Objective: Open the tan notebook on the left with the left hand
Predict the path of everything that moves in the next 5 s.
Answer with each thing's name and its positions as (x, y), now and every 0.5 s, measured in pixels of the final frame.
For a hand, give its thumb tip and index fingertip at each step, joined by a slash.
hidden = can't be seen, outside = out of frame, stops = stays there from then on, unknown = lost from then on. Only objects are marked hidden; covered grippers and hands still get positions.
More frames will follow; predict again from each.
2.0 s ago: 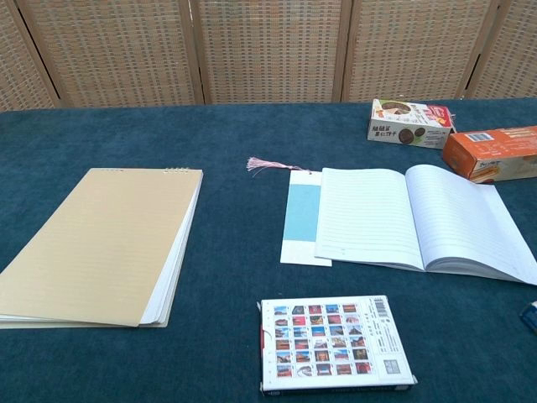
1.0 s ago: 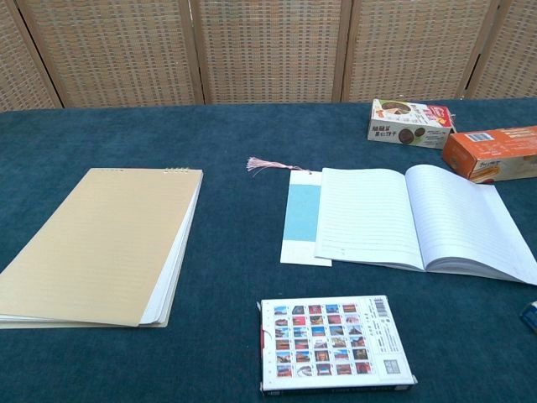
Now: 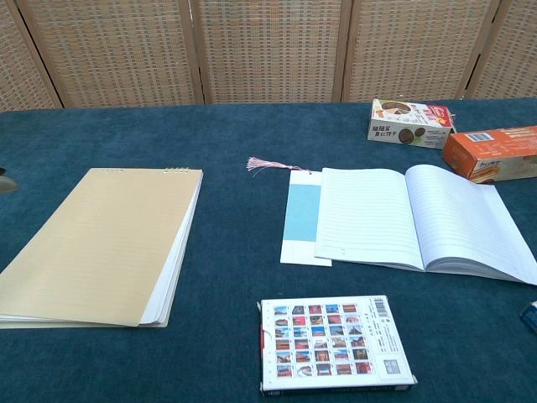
tan spiral notebook: (105, 249) (105, 249) (105, 249) (105, 249) (107, 248) (111, 243) (117, 237) (122, 230) (127, 223) (128, 220) (128, 219)
left robot hand: (0, 285)/(17, 186) (8, 307)/(65, 205) (28, 325)/(85, 230) (44, 325)/(97, 233) (55, 321)/(106, 233) (62, 315)/(111, 237) (68, 307)/(115, 238) (72, 291)/(118, 236) (77, 274)/(120, 226) (83, 247)/(126, 204) (86, 232)/(128, 193)

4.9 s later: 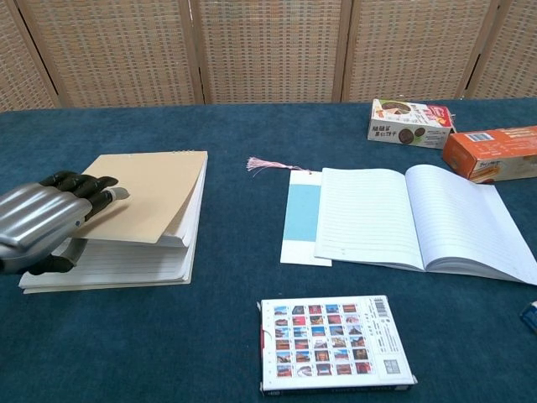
tan spiral notebook: (128, 219) (128, 218) (128, 219) (126, 221) (127, 219) (99, 238) (68, 267) (36, 303) (25, 313) (23, 316) (18, 321)
left robot hand: (86, 234)/(128, 196) (86, 221)/(127, 181) (89, 225)/(123, 196) (91, 225)/(112, 217) (95, 204)/(112, 194) (65, 222)/(88, 211) (26, 251)/(52, 233) (0, 280)/(14, 259) (0, 279)/(0, 257) stops

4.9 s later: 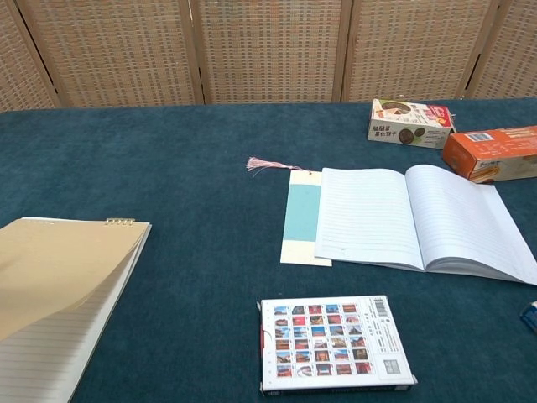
tan spiral notebook: (18, 321) (18, 322) (26, 305) (34, 287) (41, 269) (49, 250) (56, 243) (58, 258) (60, 261) (60, 250) (54, 228)
left robot hand: (0, 284)/(0, 262) (0, 270)/(0, 249) (0, 219)/(14, 198) (13, 170)/(36, 151) (41, 132)/(60, 115) (61, 104)/(74, 87) (78, 102)/(89, 84) (85, 138)/(95, 118) (88, 159)/(102, 113) (84, 159)/(105, 68) (67, 106)/(84, 21)

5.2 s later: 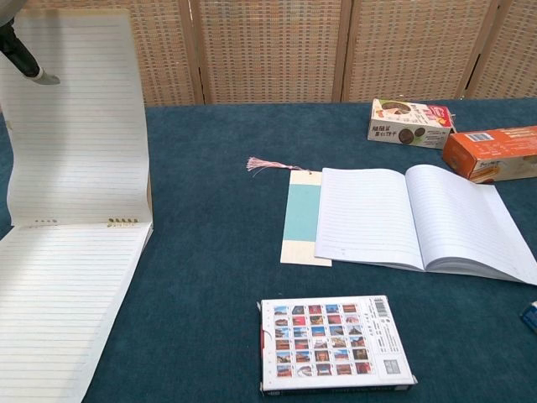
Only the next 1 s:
tan spiral notebook: (51, 217) (70, 260) (70, 260)
left robot hand: (59, 81)/(74, 0) (54, 82)/(74, 0) (19, 152)/(39, 37)

